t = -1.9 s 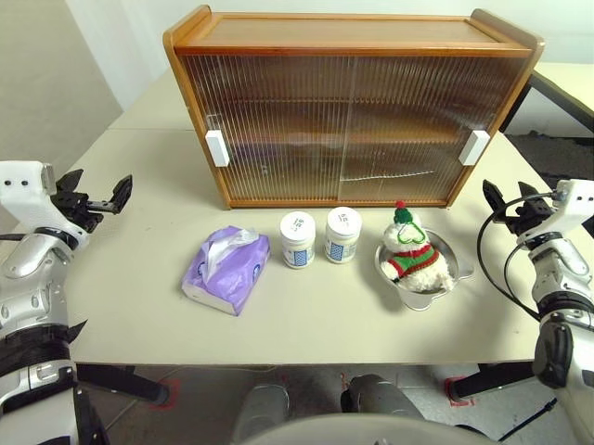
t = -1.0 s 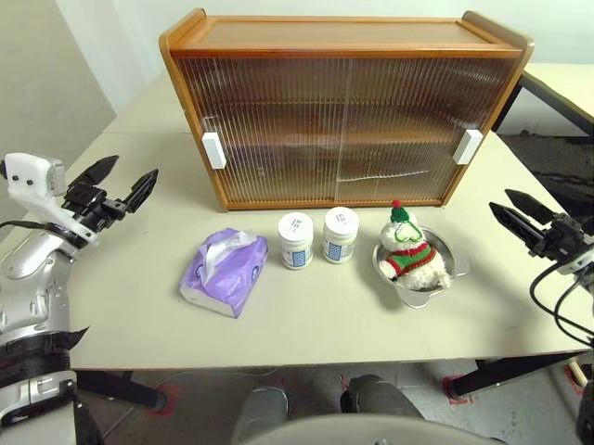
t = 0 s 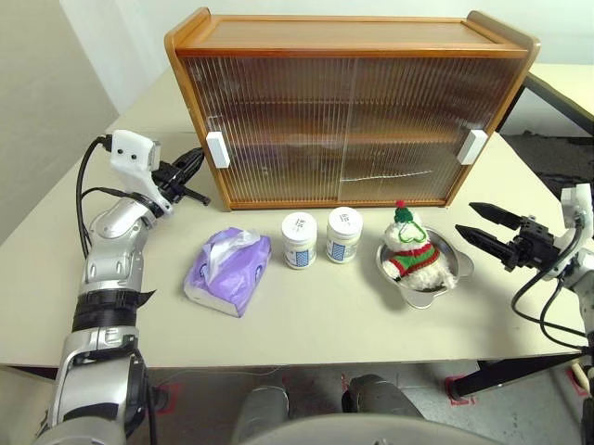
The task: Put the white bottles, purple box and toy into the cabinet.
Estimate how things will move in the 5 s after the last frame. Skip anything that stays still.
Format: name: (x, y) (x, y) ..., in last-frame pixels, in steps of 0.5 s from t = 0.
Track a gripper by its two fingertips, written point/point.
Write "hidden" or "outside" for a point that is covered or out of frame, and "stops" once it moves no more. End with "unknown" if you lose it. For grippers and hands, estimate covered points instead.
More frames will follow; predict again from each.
ribbed glass sliding door with white handle: (280, 133) (290, 133) (300, 133) (308, 133) (311, 133) (314, 133) (312, 133) (308, 133) (307, 133) (329, 133) (366, 133)
purple tissue pack: (228, 271) (235, 269) (243, 266) (248, 265) (246, 266) (245, 266) (240, 268) (238, 270) (237, 270) stops
white bottle with blue label: (300, 241) (307, 241) (314, 241) (319, 241) (318, 241) (316, 241) (312, 242) (309, 242) stops
white bottle with blue label: (343, 235) (351, 237) (358, 238) (363, 238) (361, 238) (360, 238) (355, 238) (353, 237) stops
left gripper: (201, 147)/(204, 151) (211, 146)/(214, 149) (221, 145)/(223, 148) (232, 144)/(234, 147) (246, 144)/(249, 147) (261, 145)/(263, 148) (275, 147)/(278, 150) (254, 153)/(256, 156) (241, 146)/(244, 149) (260, 144)/(263, 148) (294, 146)/(297, 149)
right gripper: (455, 226)/(469, 204) (452, 225)/(464, 203) (448, 223)/(460, 201) (447, 219)/(458, 197) (447, 218)/(457, 195) (446, 217)/(456, 194) (447, 219)/(456, 195) (449, 218)/(459, 194) (449, 218)/(459, 193) (449, 220)/(458, 194) (449, 223)/(458, 196)

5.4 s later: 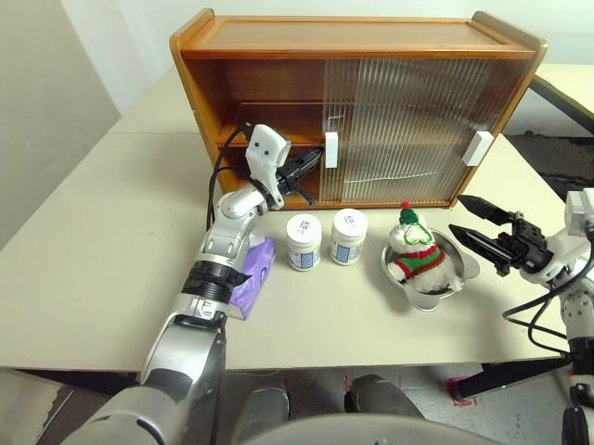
ribbed glass sliding door with white handle: (395, 133) (397, 131) (397, 131) (403, 133) (409, 135) stops
purple tissue pack: (232, 273) (226, 277) (224, 278) (228, 276) (233, 271) (237, 259) (256, 180) (266, 122) (280, 106) (293, 108) (298, 114)
left gripper: (321, 146)/(324, 150) (322, 142)/(326, 145) (230, 176)/(250, 185) (196, 233)/(213, 241) (220, 257)/(223, 261) (217, 235)/(220, 239) (227, 160)/(231, 164) (232, 108)/(236, 112) (247, 93)/(251, 98) (265, 87)/(269, 93) (286, 106)/(296, 114)
right gripper: (448, 225)/(458, 197) (436, 230)/(443, 197) (425, 237)/(428, 203) (421, 240)/(424, 205) (420, 241)/(422, 206) (420, 242)/(421, 207) (419, 244)/(419, 208) (416, 245)/(417, 208) (412, 244)/(412, 209) (411, 249)/(411, 213) (408, 253)/(407, 216)

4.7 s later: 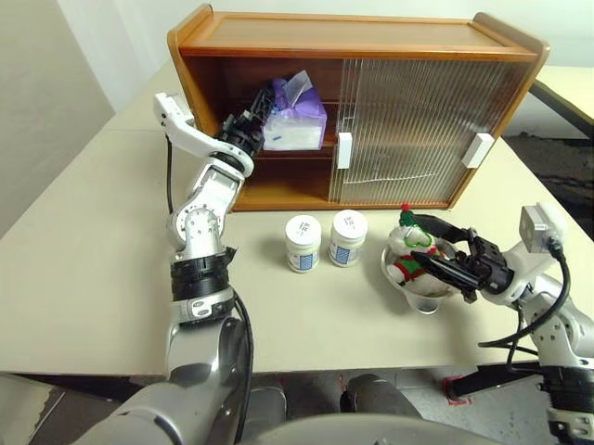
ribbed glass sliding door with white handle: (408, 134) (417, 136) (413, 136) (407, 134) (396, 131) (400, 132) (402, 133) (400, 133) (396, 133) (395, 133) (401, 133)
purple tissue pack: (293, 114) (302, 114) (296, 111) (287, 101) (275, 102) (279, 102) (281, 103) (278, 104) (276, 105) (275, 105) (280, 104)
white bottle with blue label: (303, 244) (309, 244) (306, 244) (302, 243) (296, 244) (298, 245) (299, 246) (297, 247) (296, 247) (279, 229) (271, 183)
left gripper: (268, 86)/(274, 94) (298, 120)/(311, 127) (303, 131)/(308, 135) (292, 120)/(295, 123) (296, 118)/(308, 127) (253, 176)/(276, 202) (256, 221)/(275, 254) (284, 243)/(300, 277) (297, 243)/(316, 271) (283, 229)/(303, 248) (267, 184)/(291, 197)
right gripper: (411, 252)/(411, 216) (406, 254)/(405, 216) (396, 249)/(402, 210) (382, 252)/(391, 211) (379, 253)/(388, 212) (379, 252)/(385, 210) (381, 253)/(387, 212) stops

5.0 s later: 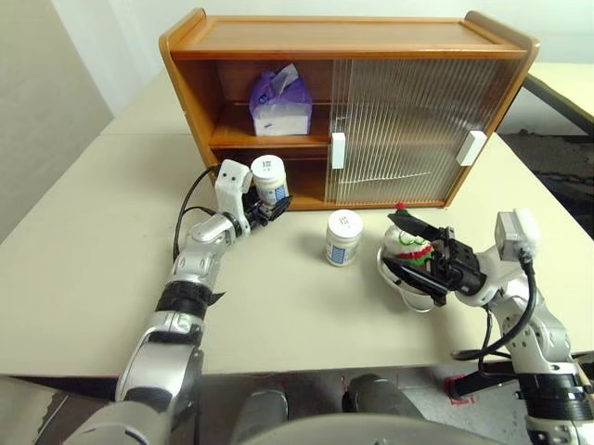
purple tissue pack: (280, 104) (278, 104) (276, 104) (276, 104) (278, 104) (280, 104) (284, 103) (283, 103) (287, 103) (290, 103) (293, 103)
white bottle with blue label: (271, 183) (272, 178) (273, 174) (274, 172) (273, 172) (277, 172) (289, 172) (289, 172) (293, 172) stops
left gripper: (267, 184)/(291, 197) (265, 179)/(292, 192) (263, 175)/(293, 188) (257, 175)/(292, 186) (251, 179)/(286, 186) (253, 181)/(288, 187) (267, 182)/(300, 190) (260, 184)/(288, 192) (266, 180)/(277, 184) (266, 173)/(269, 175) (264, 170)/(268, 173)
right gripper: (381, 258)/(388, 215) (381, 258)/(388, 215) (381, 259)/(387, 216) (380, 260)/(386, 217) (378, 262)/(383, 219) (377, 264)/(380, 221) (376, 265)/(380, 222) (375, 265)/(379, 223) (371, 267)/(374, 224) stops

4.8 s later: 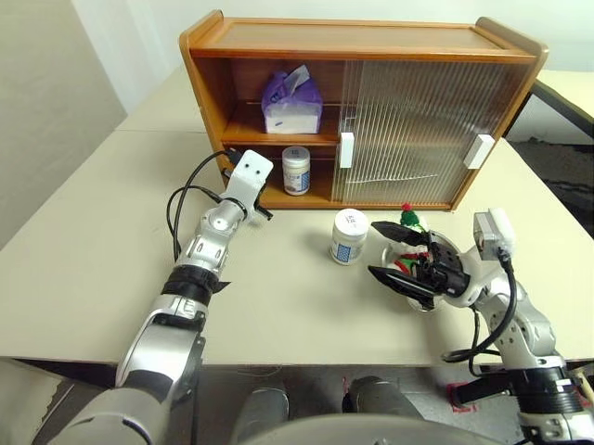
ribbed glass sliding door with white handle: (409, 135) (408, 133) (410, 133) (408, 133) (402, 132) (399, 132) (406, 133) (394, 131) stops
purple tissue pack: (292, 103) (293, 102) (286, 99) (286, 100) (279, 101) (277, 102) (287, 102) (274, 103) stops
white bottle with blue label: (296, 171) (298, 169) (291, 171) (301, 171) (306, 171) (312, 171) (319, 170) (309, 170) stops
white bottle with blue label: (349, 237) (349, 233) (348, 240) (348, 239) (343, 239) (342, 239) (346, 236) (339, 237) (324, 226) (298, 207) (285, 187)
left gripper: (264, 171)/(267, 173) (265, 169)/(269, 172) (272, 172)/(276, 174) (285, 169)/(289, 172) (284, 172)/(292, 178) (283, 172)/(297, 187) (299, 233)/(313, 268) (331, 235)/(343, 269) (319, 224)/(335, 250) (293, 206)/(315, 222) (278, 186)/(300, 200)
right gripper: (368, 267)/(371, 223) (368, 269)/(372, 226) (368, 268)/(372, 224) (368, 268)/(372, 224) (369, 266)/(374, 223) (371, 264)/(377, 222) (379, 254)/(390, 214) (384, 253)/(396, 214) (383, 255)/(395, 215) stops

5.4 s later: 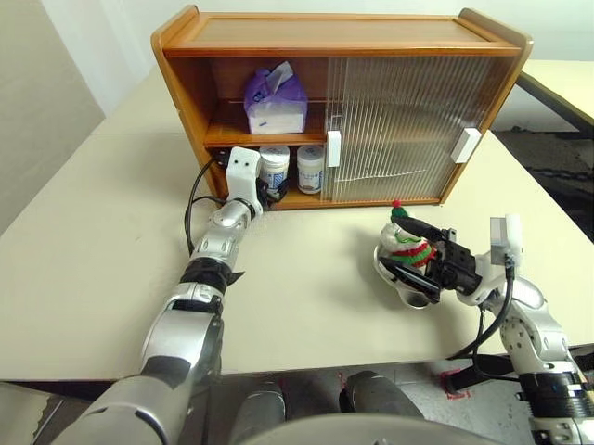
ribbed glass sliding door with white handle: (395, 131) (393, 130) (390, 130) (390, 130) (402, 131) (402, 131) (387, 130) (370, 129) (342, 130) (304, 131) (272, 131)
purple tissue pack: (276, 102) (272, 103) (271, 103) (271, 103) (282, 101) (282, 101) (271, 103) (258, 104) (253, 105) (257, 104) (274, 102)
white bottle with blue label: (311, 170) (308, 170) (306, 170) (306, 170) (315, 169) (314, 169) (305, 169) (294, 170) (291, 171) (295, 170) (309, 168)
white bottle with blue label: (274, 171) (277, 171) (272, 171) (270, 171) (278, 169) (278, 169) (269, 170) (258, 172) (255, 172) (258, 172) (272, 170)
left gripper: (265, 171)/(289, 183) (267, 171)/(290, 184) (255, 173)/(289, 182) (244, 186)/(280, 194) (292, 184)/(310, 200) (345, 168)/(350, 174) (344, 159)/(347, 161) (330, 152)/(334, 154) (306, 147)/(310, 149) (269, 142)/(273, 145) (231, 144)/(235, 146)
right gripper: (379, 259)/(391, 218) (378, 259)/(390, 218) (378, 259)/(390, 218) (382, 252)/(395, 213) (411, 234)/(426, 203) (416, 237)/(429, 205) (412, 242)/(423, 208) (408, 246)/(417, 211) (403, 245)/(412, 209) (400, 243)/(408, 207) (398, 241)/(406, 206)

